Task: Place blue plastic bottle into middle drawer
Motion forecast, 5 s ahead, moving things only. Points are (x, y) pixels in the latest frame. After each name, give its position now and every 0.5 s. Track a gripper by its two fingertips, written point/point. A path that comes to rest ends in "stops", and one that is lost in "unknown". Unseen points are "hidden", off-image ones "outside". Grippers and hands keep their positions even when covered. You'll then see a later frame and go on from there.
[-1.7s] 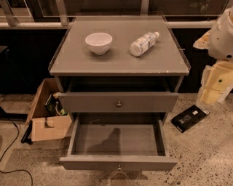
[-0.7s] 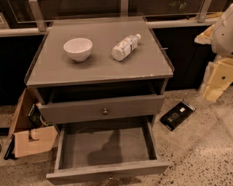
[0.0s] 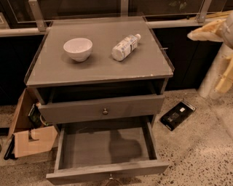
robot gripper with yellow fingers: (188, 36)/(212, 97) (181, 30)/(202, 92) (174, 25)/(192, 86) (163, 20)/(181, 79) (143, 14)/(168, 66) (141, 11)/(168, 64) (139, 8)/(169, 59) (137, 7)/(169, 55) (134, 8)/(164, 54) (130, 11)/(161, 55) (126, 13)/(155, 55)

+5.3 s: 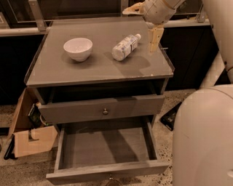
robot gripper with yellow fingers: (123, 13)/(151, 54) (121, 11)/(145, 53) (121, 14)/(144, 54) (115, 17)/(140, 56) (110, 20)/(135, 57) (107, 24)/(133, 59) (104, 28)/(131, 60) (105, 28)/(133, 58) (106, 28)/(134, 58) (108, 28)/(134, 59) (110, 31)/(136, 61)

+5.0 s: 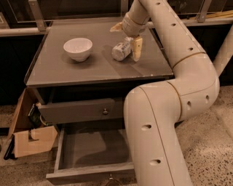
clear plastic bottle with blue-white label: (126, 47) (126, 47) (127, 48) (127, 47) (128, 45) (129, 42) (132, 41) (135, 46) (140, 54) (140, 60) (141, 67)
robot gripper with yellow fingers: (110, 31)/(136, 61) (114, 41)/(129, 59) (116, 44)/(126, 57) (117, 43)/(126, 56) (118, 40)/(128, 54) (119, 36)/(129, 52) (122, 35)/(132, 52) (125, 38)/(135, 57) (130, 44)/(139, 65) (130, 50)/(138, 73) (130, 57)/(137, 81)

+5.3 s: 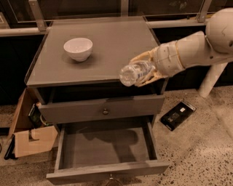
clear plastic bottle with blue-white label: (141, 71) (143, 82) (144, 91) (144, 97) (142, 98) (137, 114) (133, 124) (130, 131) (126, 138) (123, 141) (119, 144)
robot gripper with yellow fingers: (130, 61)/(137, 86) (133, 71)/(139, 96) (135, 80)/(140, 104) (135, 86)/(140, 110) (134, 89)/(139, 112) (129, 104)/(135, 127) (125, 114)/(132, 136) (122, 122)/(129, 143) (119, 129)/(126, 150) (117, 133)/(123, 152) (113, 137)/(118, 154)

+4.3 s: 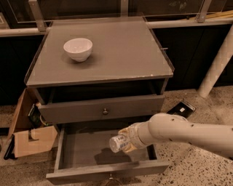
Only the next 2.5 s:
clear plastic bottle with blue-white label: (125, 141) (120, 143) (118, 145) (117, 146) stops
robot gripper with yellow fingers: (118, 132)/(125, 152) (114, 136)/(120, 153) (111, 138)/(116, 155) (109, 139)/(115, 156) stops

